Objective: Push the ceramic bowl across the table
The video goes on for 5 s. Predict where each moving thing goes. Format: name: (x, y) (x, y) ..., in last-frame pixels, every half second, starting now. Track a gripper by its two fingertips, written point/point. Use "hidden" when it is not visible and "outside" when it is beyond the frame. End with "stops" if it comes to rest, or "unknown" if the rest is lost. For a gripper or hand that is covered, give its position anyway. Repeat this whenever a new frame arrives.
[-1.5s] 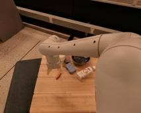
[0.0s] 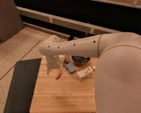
dark ceramic bowl: (81, 58) (81, 58) (81, 58) (81, 58) (81, 58) (81, 58) (81, 58) (80, 57) (80, 56) (78, 52) hidden
robot's right gripper: (49, 74)/(63, 73) (49, 74)/(63, 73) (48, 72)/(61, 70) (58, 66)/(71, 67) (60, 65)/(72, 66) (69, 66)/(80, 67) (74, 65)/(85, 67) (76, 67)/(86, 68) (74, 65)/(84, 65) (72, 56)/(82, 54) (72, 53)/(81, 50)

